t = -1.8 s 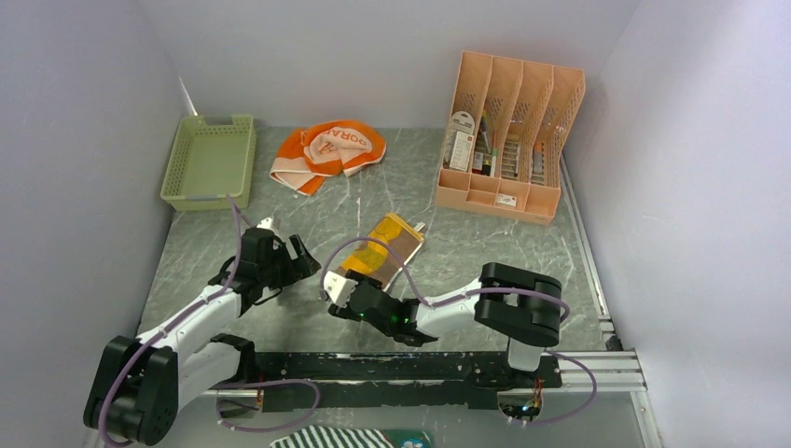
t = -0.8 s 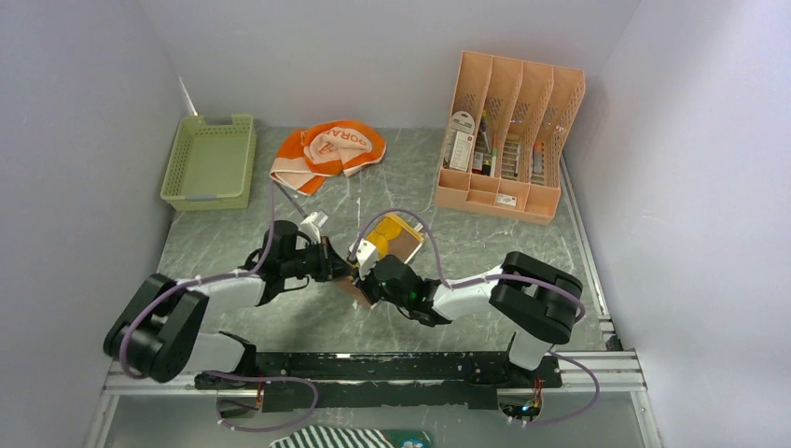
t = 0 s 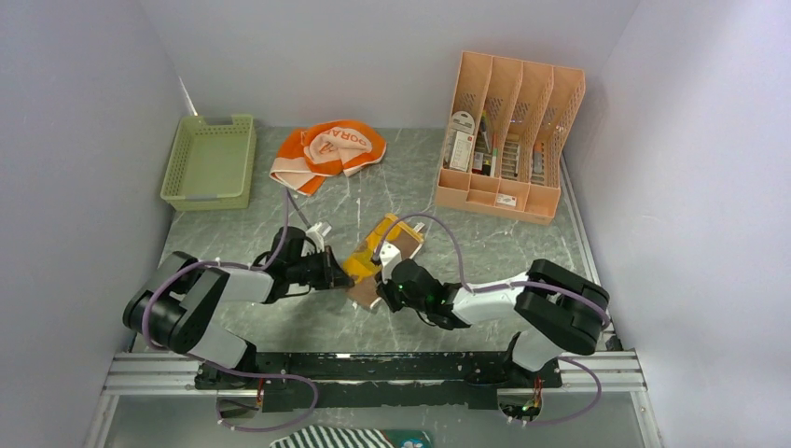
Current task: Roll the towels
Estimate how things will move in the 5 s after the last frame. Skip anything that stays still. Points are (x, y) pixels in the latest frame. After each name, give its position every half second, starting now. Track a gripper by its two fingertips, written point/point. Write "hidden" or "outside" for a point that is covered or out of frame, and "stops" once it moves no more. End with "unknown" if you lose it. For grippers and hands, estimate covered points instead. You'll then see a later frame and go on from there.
robot's left gripper: (353, 280)/(353, 280) (330, 236)/(335, 235) (321, 252)/(325, 251) (322, 259)/(326, 258) (337, 268)/(341, 267) (353, 273)/(356, 272) (358, 267)/(360, 266) (358, 266)/(360, 266) (357, 264)/(360, 264) (333, 230)/(339, 228) (344, 252)/(350, 252)
robot's right gripper: (377, 291)/(378, 290) (347, 291)/(355, 277) (343, 295)/(352, 280) (355, 292)/(356, 291) (360, 281)/(360, 281) (364, 280)/(365, 280) (360, 272)/(371, 257) (365, 299)/(374, 278) (369, 285)/(374, 278) (366, 290)/(367, 289) (372, 289)/(373, 289)

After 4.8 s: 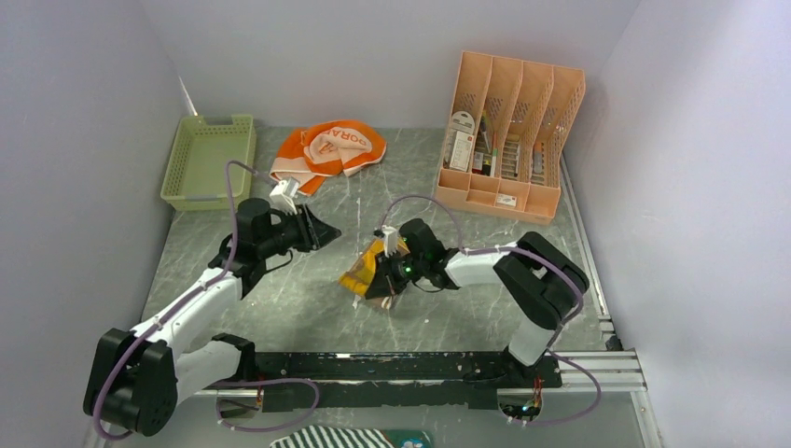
yellow and brown towel: (379, 262) (387, 261) (388, 260) (389, 259) (389, 257) (382, 260) (372, 279) stops
robot's left gripper: (334, 231)/(340, 231) (356, 265)/(361, 266) (362, 269)/(367, 269) (365, 262)/(370, 262) (368, 259)/(372, 259) (357, 244)/(363, 244) (348, 235)/(354, 236) (350, 265)/(355, 265) (353, 271)/(359, 271) (359, 264)/(364, 264) (362, 259)/(367, 259)
robot's right gripper: (367, 295)/(368, 294) (378, 282)/(379, 282) (378, 279)/(383, 279) (370, 274)/(390, 253) (376, 290)/(393, 267) (383, 277)/(387, 273) (366, 303)/(369, 301) (371, 295)/(373, 295) (368, 273)/(379, 264) (363, 294)/(377, 268) (369, 290)/(382, 266)

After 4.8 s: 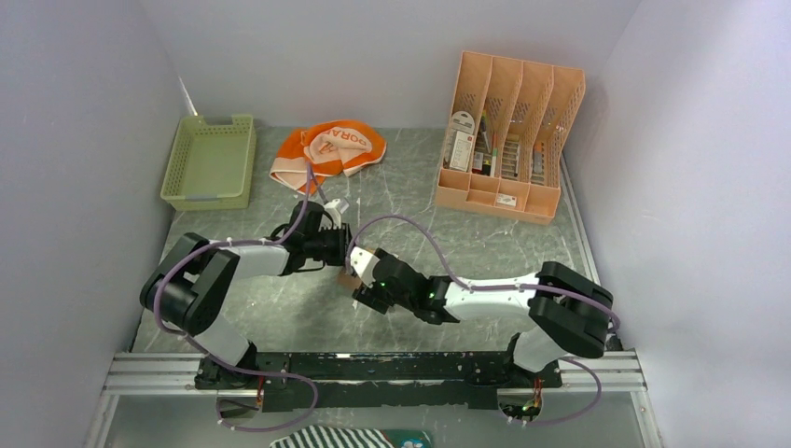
yellow and brown towel: (367, 277) (367, 275) (372, 266) (374, 264) (378, 263) (380, 260) (382, 257) (383, 253) (381, 257) (378, 264) (375, 267)
robot's left gripper: (361, 259)/(366, 259) (359, 252)/(364, 252) (337, 215)/(343, 216) (355, 251)/(360, 251) (362, 251)/(367, 251) (367, 243)/(372, 243) (368, 242)/(373, 242) (352, 217)/(360, 217) (343, 267)/(359, 258) (366, 261)/(376, 249) (371, 266)/(383, 253)
robot's right gripper: (369, 293)/(382, 268) (367, 290)/(375, 275) (376, 268)/(382, 262) (378, 266)/(384, 264) (370, 251)/(390, 231) (367, 275)/(386, 248) (369, 269)/(387, 248) (378, 258)/(392, 249) (378, 259)/(390, 253) (372, 267)/(381, 262) (371, 266)/(377, 261)

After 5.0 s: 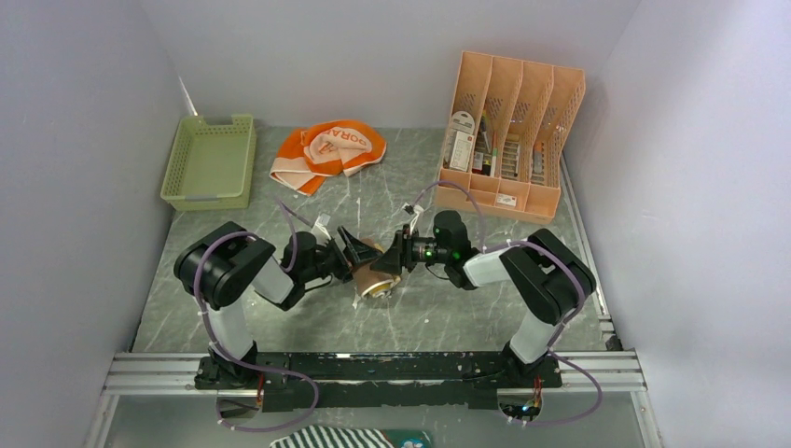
yellow and brown towel: (374, 267) (377, 267) (368, 254) (348, 233) (284, 177) (220, 122) (212, 162) (206, 156) (201, 152) stops
robot's left gripper: (371, 266)/(383, 253) (376, 262)/(385, 252) (374, 249)/(386, 244) (348, 225)/(353, 224) (268, 141)/(275, 140) (218, 111)/(225, 112) (216, 154)/(222, 155) (194, 146)/(213, 149) (179, 128)/(211, 132) (291, 55)/(321, 73) (346, 137)/(367, 150)
robot's right gripper: (371, 266)/(376, 261) (372, 272)/(380, 265) (403, 256)/(420, 247) (420, 246)/(440, 240) (408, 248)/(428, 238) (404, 266)/(422, 254) (404, 273)/(422, 260) (404, 280)/(422, 268) stops

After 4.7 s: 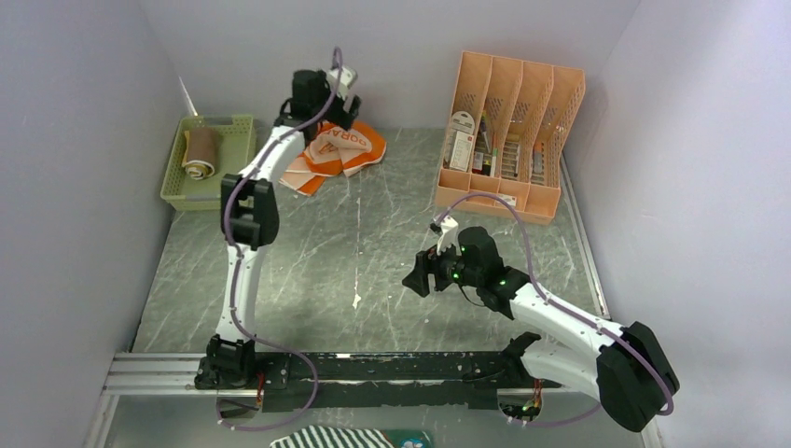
orange Doraemon towel: (326, 153) (328, 158) (346, 97) (383, 122) (393, 209) (393, 209) (390, 208) (381, 205) (372, 202) (365, 202) (363, 205)
robot's left gripper: (336, 97)/(360, 114) (355, 139)/(355, 139) (339, 14)/(340, 15) (277, 101)/(309, 110) (287, 186)/(316, 190) (339, 145)/(362, 151) (371, 158)/(391, 165) (354, 161)/(373, 169) (348, 165)/(348, 165) (239, 129)/(239, 129) (247, 136)/(247, 136)
robot's right gripper: (403, 281)/(421, 268) (405, 281)/(423, 269) (408, 266)/(428, 254) (413, 254)/(436, 242) (424, 251)/(452, 244) (424, 249)/(452, 245) (425, 250)/(454, 247) (423, 254)/(451, 250) (426, 249)/(457, 245) (421, 243)/(450, 238) (425, 250)/(450, 241)

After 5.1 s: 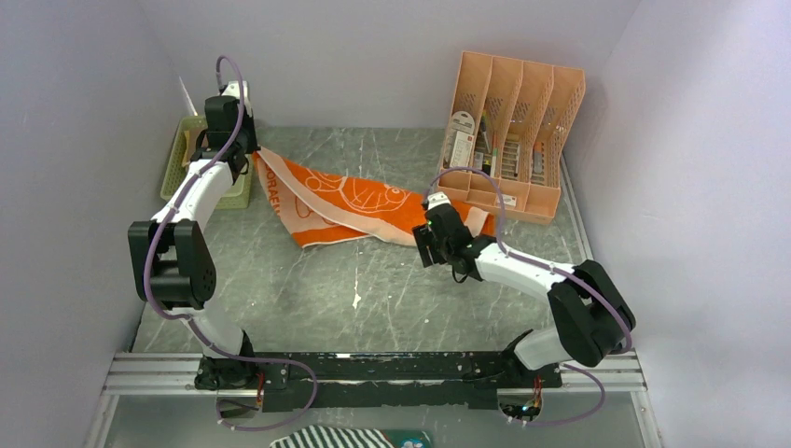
orange Doraemon towel: (362, 205) (362, 205) (361, 204) (348, 192) (328, 204) (315, 267) (331, 278) (333, 278) (326, 274) stops
peach desk organizer: (509, 136) (509, 136) (509, 136) (509, 136) (509, 136) (509, 136) (509, 136) (509, 136) (509, 136) (519, 136) (538, 136)
robot's left gripper: (248, 136)/(248, 136) (251, 137)/(251, 137) (250, 132)/(250, 132) (235, 108)/(235, 108) (160, 75)/(160, 75) (149, 179)/(149, 179) (197, 207)/(197, 207) (172, 179)/(185, 172) (180, 200)/(210, 182) (199, 245)/(231, 230) (207, 248)/(238, 236)
robot's right gripper: (426, 252)/(449, 244) (432, 264)/(451, 259) (442, 258)/(445, 257) (445, 215)/(447, 215) (482, 153)/(484, 152) (482, 194)/(484, 193) (436, 201)/(438, 201) (415, 148)/(428, 147) (413, 141)/(432, 141) (430, 136)/(449, 137) (452, 137)/(473, 139)

